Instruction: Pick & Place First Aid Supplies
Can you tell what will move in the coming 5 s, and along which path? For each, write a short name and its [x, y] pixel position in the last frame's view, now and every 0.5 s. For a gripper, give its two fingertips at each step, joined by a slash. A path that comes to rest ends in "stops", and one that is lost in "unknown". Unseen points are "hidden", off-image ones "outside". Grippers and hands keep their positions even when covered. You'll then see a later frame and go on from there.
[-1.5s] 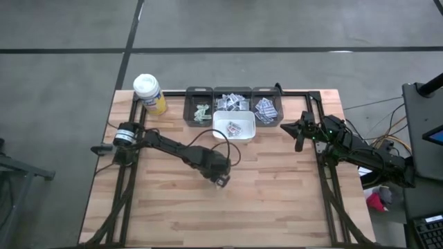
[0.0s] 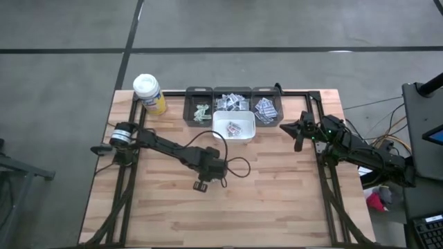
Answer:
robot's left gripper: [214, 173]/[212, 176] [214, 174]/[213, 177] [219, 177]/[219, 177] [231, 175]/[231, 175] [225, 179]/[225, 182] [230, 177]/[231, 181] [228, 174]/[228, 178] [223, 180]/[223, 183] [229, 181]/[229, 181] [244, 142]/[244, 142] [234, 124]/[234, 124]

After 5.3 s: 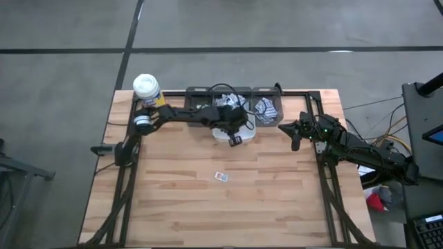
robot's left gripper: [237, 127]/[237, 127] [238, 128]/[239, 129] [241, 121]/[243, 126] [236, 163]/[235, 169] [228, 171]/[227, 176] [225, 173]/[224, 179] [225, 175]/[225, 177] [232, 176]/[232, 176] [244, 136]/[244, 136] [240, 119]/[240, 119] [236, 127]/[236, 127]

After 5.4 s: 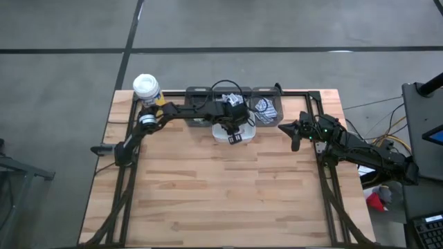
robot's left gripper: [236, 126]/[236, 128] [233, 121]/[235, 126] [212, 128]/[213, 131] [185, 127]/[186, 130] [179, 132]/[180, 135] [173, 132]/[174, 135] [170, 136]/[172, 139] stops
robot's right gripper: [278, 127]/[278, 127] [278, 127]/[278, 127] [278, 127]/[278, 127] [278, 125]/[278, 125] [278, 123]/[278, 123] [278, 121]/[278, 121] [279, 120]/[279, 120] [289, 123]/[289, 123] [284, 124]/[284, 124] stops

